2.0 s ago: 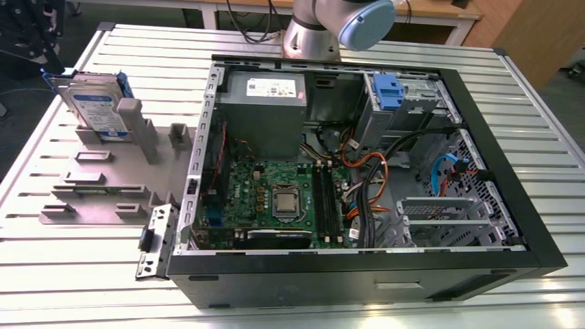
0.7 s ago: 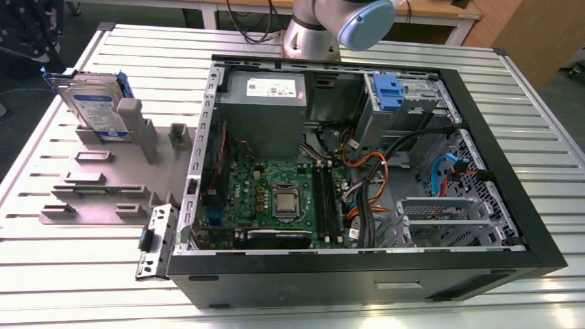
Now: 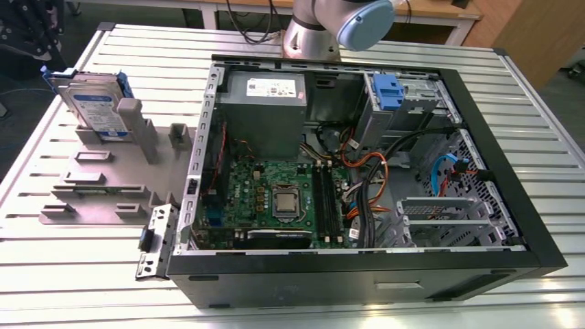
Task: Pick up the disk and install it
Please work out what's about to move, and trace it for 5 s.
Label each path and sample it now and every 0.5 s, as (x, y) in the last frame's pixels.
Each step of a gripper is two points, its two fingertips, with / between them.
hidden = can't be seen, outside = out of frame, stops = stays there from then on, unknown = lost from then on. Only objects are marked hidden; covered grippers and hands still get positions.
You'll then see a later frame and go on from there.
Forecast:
gripper: (61, 71)/(61, 71) (61, 71)/(61, 71) (61, 71)/(61, 71) (61, 71)/(61, 72) (65, 66)/(56, 76) (68, 60)/(51, 80) (70, 57)/(48, 81) (70, 57)/(47, 81) (69, 58)/(48, 83) (71, 61)/(51, 86) (70, 62)/(50, 87)

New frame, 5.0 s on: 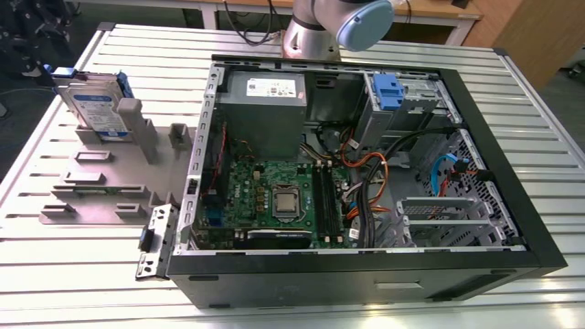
gripper: (70, 62)/(50, 87) (70, 64)/(51, 89) (70, 66)/(54, 91) (72, 69)/(58, 94) (74, 76)/(62, 96) (74, 77)/(63, 96) (74, 79)/(65, 95) (76, 79)/(67, 95) (76, 82)/(66, 98) stops

